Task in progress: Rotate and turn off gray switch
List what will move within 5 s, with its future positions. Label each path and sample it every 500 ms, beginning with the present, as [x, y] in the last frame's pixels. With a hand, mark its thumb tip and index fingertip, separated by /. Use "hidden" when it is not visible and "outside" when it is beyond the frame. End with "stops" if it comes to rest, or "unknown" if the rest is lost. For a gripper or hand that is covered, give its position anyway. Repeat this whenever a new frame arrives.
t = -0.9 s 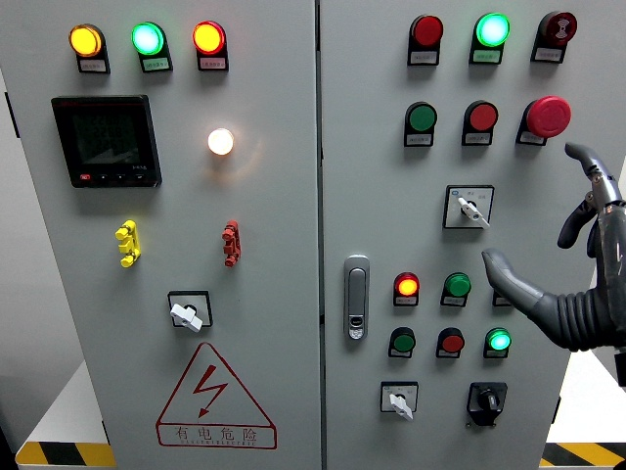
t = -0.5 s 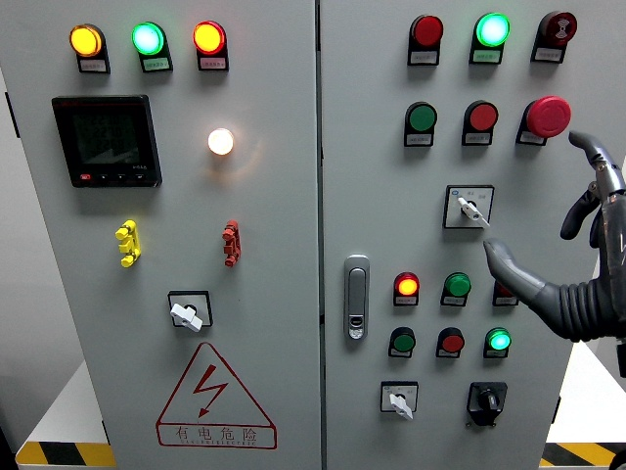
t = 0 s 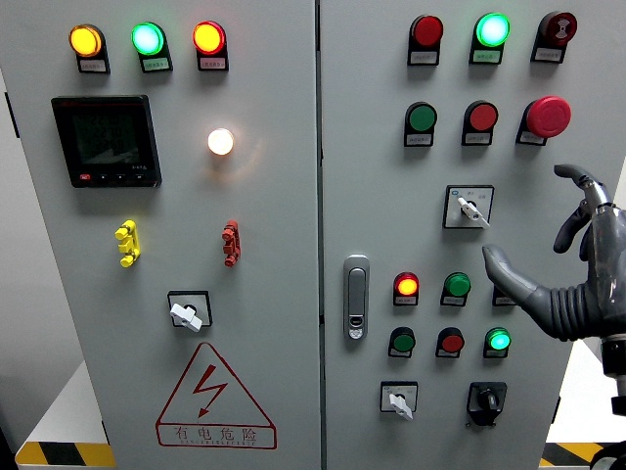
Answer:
robot hand: [487, 248]/[556, 169] [475, 243]/[525, 203] [466, 245]/[511, 216] [450, 245]/[493, 218] [443, 240]/[487, 217] [441, 237]/[486, 221] [447, 229]/[485, 222] [456, 218]/[486, 223] [457, 212]/[483, 220] [457, 210]/[482, 220] [463, 207]/[483, 221]

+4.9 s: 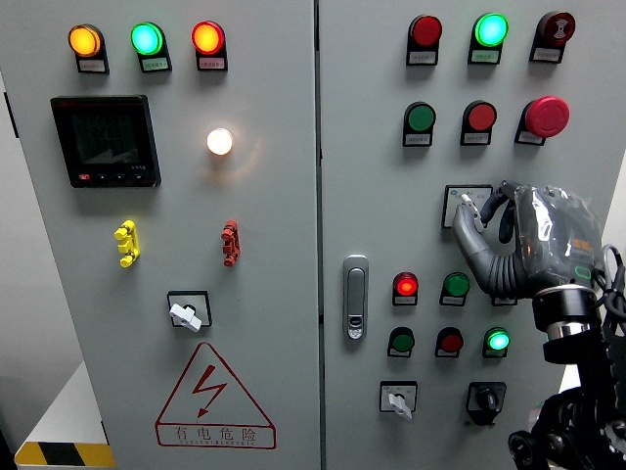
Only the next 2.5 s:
robot hand: [463, 207]/[483, 220] [464, 207]/[481, 225] [469, 204]/[483, 227] [471, 208]/[488, 223] [478, 218]/[497, 211] [486, 239]/[517, 191]

